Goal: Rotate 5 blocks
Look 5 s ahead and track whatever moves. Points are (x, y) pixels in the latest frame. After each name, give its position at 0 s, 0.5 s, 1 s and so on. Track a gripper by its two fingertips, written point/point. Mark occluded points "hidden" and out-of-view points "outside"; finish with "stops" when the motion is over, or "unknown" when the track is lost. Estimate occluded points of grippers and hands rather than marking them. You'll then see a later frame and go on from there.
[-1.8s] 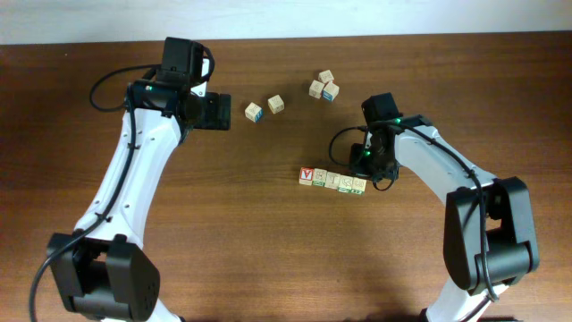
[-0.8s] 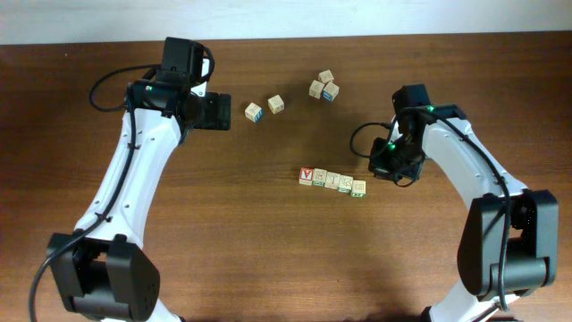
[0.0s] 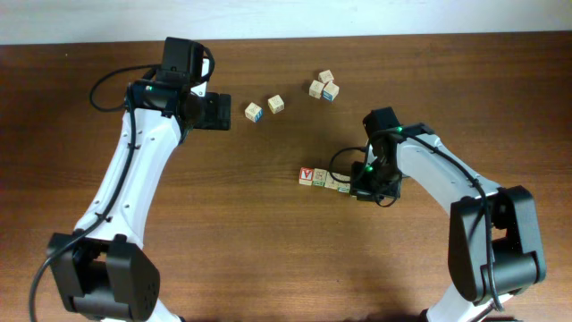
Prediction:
red letter A block: (306, 176) (306, 176) (306, 176) (304, 176) (294, 177) (284, 177) stops
wooden block with green side: (319, 178) (319, 178) (319, 178) (318, 178) (307, 177) (297, 177) stops
wooden block marked I: (333, 181) (333, 181) (333, 181) (331, 180) (320, 179) (310, 179) stops
wooden block with green B: (345, 184) (345, 184) (345, 184) (344, 184) (334, 182) (324, 180) stops
wooden block with green letter: (358, 188) (358, 187) (358, 187) (357, 186) (346, 183) (337, 180) stops
robot's left gripper: (179, 110)/(224, 113) (179, 110)/(224, 113) (179, 110)/(224, 113) (179, 110)/(224, 113) (179, 110)/(224, 113) (179, 110)/(224, 113) (179, 110)/(224, 113) (196, 111)/(239, 114) (199, 114)/(241, 116) stops
robot's right gripper: (359, 198)/(359, 198) (357, 194)/(358, 194) (374, 186)/(374, 186) (370, 185)/(370, 185) (353, 176)/(353, 176) (341, 173)/(341, 173) (351, 148)/(351, 148) (320, 138)/(321, 138) (294, 153)/(294, 153) (292, 166)/(292, 166) (291, 163)/(291, 163)

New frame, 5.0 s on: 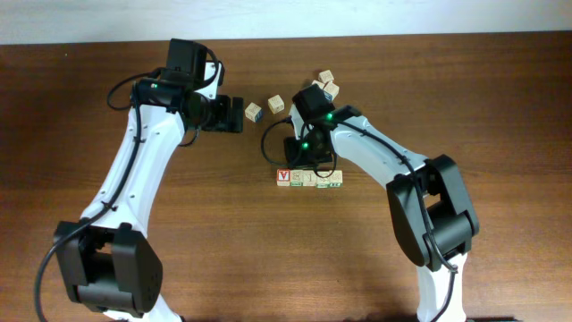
robot's left gripper: (200, 116)/(243, 118) (213, 127)/(254, 128) (202, 126)/(245, 125) stops
robot's right gripper: (291, 163)/(291, 163) (335, 152)/(335, 152) (328, 192)/(328, 192) (324, 194)/(324, 194) (324, 192)/(324, 192) (324, 191)/(324, 191) (323, 190)/(323, 190) (323, 189)/(323, 189) (322, 187)/(322, 187) (322, 187)/(322, 187) (335, 182)/(335, 182)

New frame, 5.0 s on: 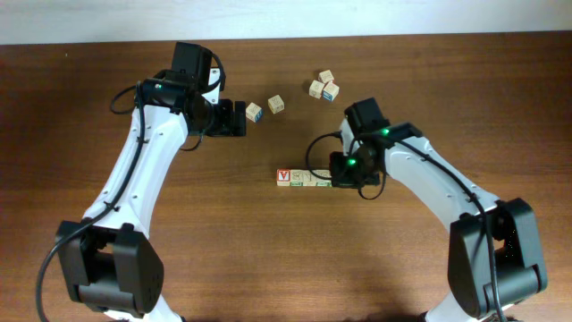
robot's left gripper: (202, 125)/(245, 124) (202, 125)/(245, 124) (202, 125)/(245, 124) (202, 125)/(245, 124) (202, 125)/(245, 124) (208, 131)/(237, 130) (241, 149)/(241, 149) (252, 165)/(252, 165) (252, 163)/(252, 163) (261, 173)/(261, 173) (262, 172)/(262, 172)
robot's right gripper: (335, 182)/(335, 182) (340, 186)/(340, 186) (339, 189)/(339, 189) (338, 189)/(338, 189) (338, 188)/(338, 188) (335, 183)/(335, 183) (356, 169)/(356, 169) (349, 177)/(350, 177) (340, 176)/(340, 176) (339, 174)/(339, 174) (342, 172)/(342, 172)

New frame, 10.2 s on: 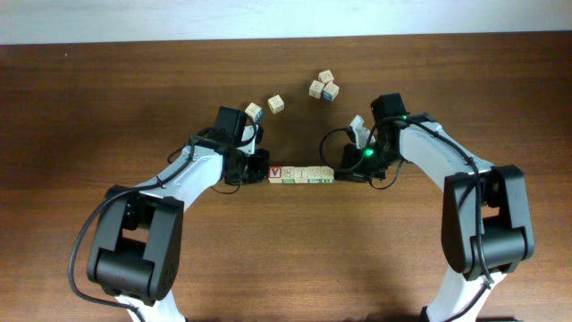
wooden block with green side: (288, 174) (287, 174) (285, 174) (282, 171) (280, 170) (278, 169) (275, 168) stops
wooden block marked I: (301, 175) (299, 175) (298, 173) (293, 168) (292, 167) (290, 166) (286, 164) (282, 163) (279, 163) (275, 165) (273, 166)
wooden block with green B: (315, 174) (313, 175) (310, 171) (306, 165) (304, 164) (301, 162) (296, 159) (290, 157) (285, 157) (278, 160) (275, 161)
wooden block with green letter: (327, 174) (325, 175) (324, 170) (319, 164) (317, 162) (313, 159) (307, 156) (299, 152) (292, 151) (282, 155) (278, 156)
robot's left gripper: (268, 174)/(268, 174) (266, 173)/(266, 173) (266, 174)/(266, 174) (263, 173)/(263, 173) (260, 173)/(260, 173) (260, 173)/(260, 173) (257, 174)/(257, 174) (256, 176)/(256, 176) (256, 177)/(256, 177) (262, 178)/(262, 178) (263, 178)/(263, 178)
robot's right gripper: (334, 177)/(334, 177) (333, 178)/(333, 178) (331, 172)/(331, 172) (325, 164)/(325, 164) (320, 161)/(320, 161) (318, 160)/(318, 160) (309, 157)/(310, 157) (302, 153)/(302, 153) (298, 151)/(298, 151) (282, 157)/(282, 157) (281, 155)/(281, 155)

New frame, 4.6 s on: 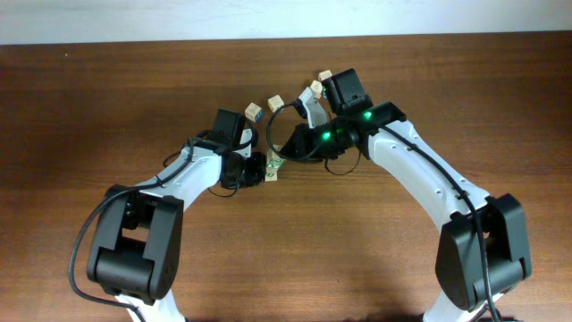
wooden block with green letter: (280, 156) (277, 156) (275, 157) (272, 159) stops
robot's left gripper: (262, 178)/(262, 178) (263, 178)/(263, 178) (264, 178)/(264, 178) (262, 176)/(262, 176) (252, 171)/(252, 171) (245, 169)/(245, 169) stops
robot's right gripper: (281, 156)/(282, 156) (281, 154)/(281, 154) (274, 154)/(274, 154) (270, 155)/(271, 155) (270, 155)/(270, 155) (270, 154)/(270, 154) (269, 155)/(272, 155) (266, 155)/(270, 154) stops

